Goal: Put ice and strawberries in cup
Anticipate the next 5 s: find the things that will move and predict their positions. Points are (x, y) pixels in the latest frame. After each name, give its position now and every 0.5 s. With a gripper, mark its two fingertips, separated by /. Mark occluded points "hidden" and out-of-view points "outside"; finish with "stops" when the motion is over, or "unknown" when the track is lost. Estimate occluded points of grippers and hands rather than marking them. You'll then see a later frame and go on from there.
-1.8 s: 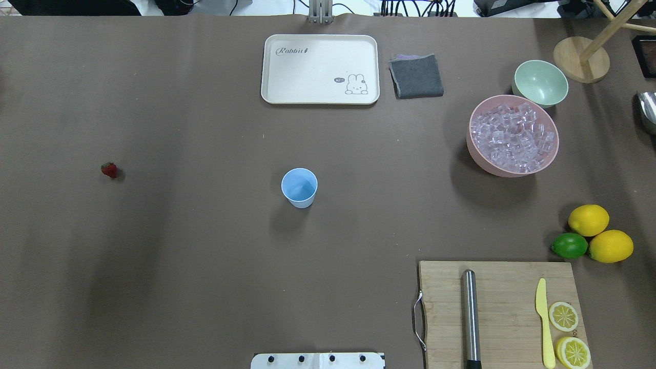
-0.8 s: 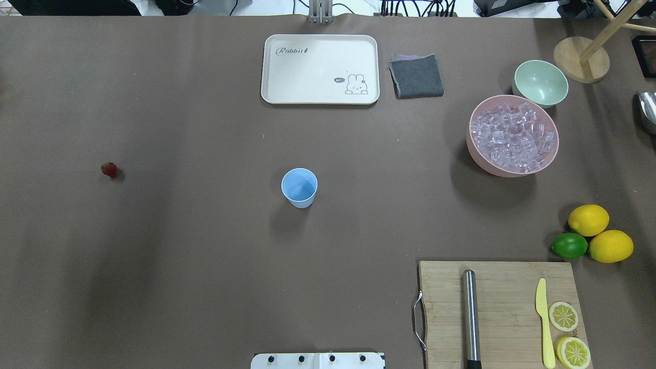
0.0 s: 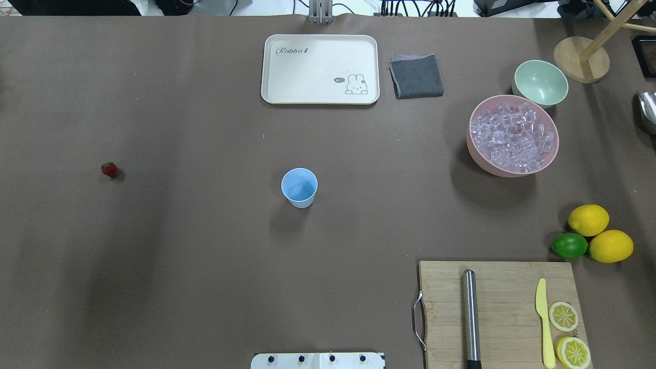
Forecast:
robot gripper: outside outside outside outside outside outside outside (638, 113)/(655, 115) (563, 124)/(599, 125) (509, 131)/(554, 131) (493, 133)/(535, 130)

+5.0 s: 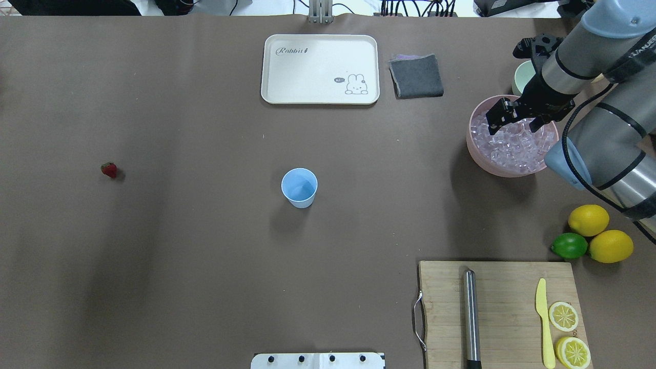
clear ice cube: (500, 150) (500, 150) (500, 150) (500, 150) (500, 150) (502, 141) (501, 123) (455, 120) (405, 138) (357, 161) (308, 184)
robot gripper: (492, 133)/(534, 130) (487, 144)/(525, 140) (486, 149)/(523, 144) (486, 151)/(518, 145) (493, 150)/(510, 147) (496, 141)/(508, 139) (495, 124)/(507, 122) (449, 121)/(461, 122) (399, 138)/(411, 140) (350, 161)/(363, 164) (301, 184)/(314, 187)

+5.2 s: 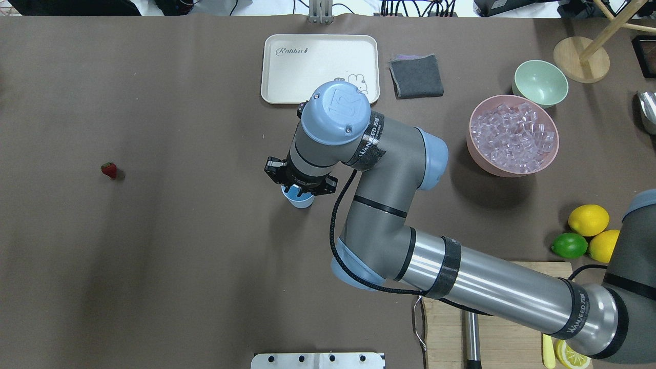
robot gripper: (286, 191)/(299, 195) (284, 186)/(308, 194) (280, 179)/(318, 193) (330, 154)/(375, 168) (426, 126)/(472, 131) (487, 102)/(533, 106) (515, 94)/(561, 98) (513, 99)/(555, 102) (503, 105)/(536, 108) stops

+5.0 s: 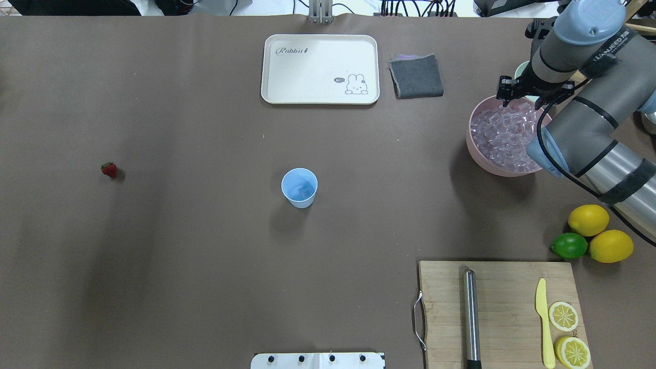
robot gripper: (505, 106)/(537, 109) (508, 107)/(539, 110) (508, 111)/(539, 115) (509, 111)/(538, 115) (516, 111)/(533, 114) (524, 108)/(529, 109) (512, 110)/(533, 114) (500, 113)/(537, 119) (493, 117)/(534, 121) (495, 120)/(535, 119) (497, 122)/(534, 120)

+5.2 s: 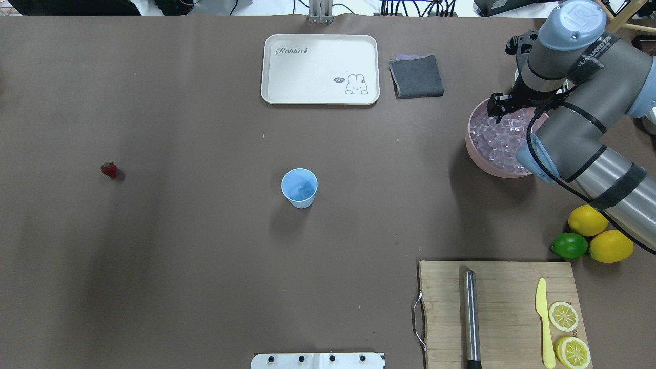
clear ice cube: (515, 127) (515, 127) (515, 127) (515, 127) (515, 126) (518, 125) (514, 120) (485, 118) (415, 129) (342, 151) (309, 163)
robot gripper: (498, 122)/(534, 121) (498, 124)/(533, 122) (498, 125)/(532, 123) (501, 127)/(530, 124) (506, 128)/(526, 125) (511, 125)/(524, 123) (508, 119)/(520, 118) (479, 117)/(491, 117) (409, 128)/(422, 131) (335, 151)/(349, 154) (302, 163)/(315, 167)

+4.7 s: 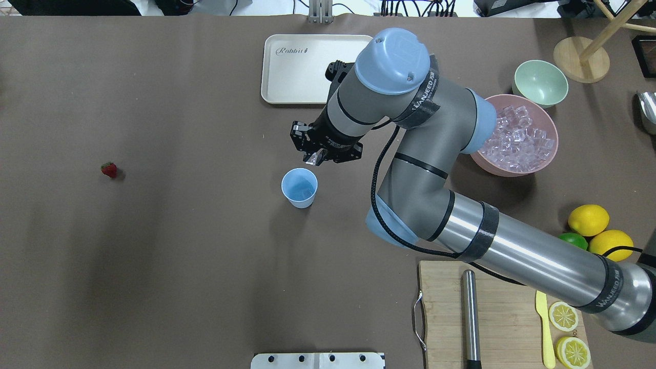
clear ice cube: (313, 159) (306, 166) (305, 189) stops
robot gripper: (305, 159)/(319, 163) (299, 166)/(312, 170) (292, 179)/(314, 185) (299, 155)/(343, 171) (355, 124)/(400, 141) (449, 115)/(494, 117) (502, 116)/(544, 107) (500, 129)/(533, 117) (499, 137)/(526, 125) (502, 142)/(523, 130) (504, 142)/(519, 133)

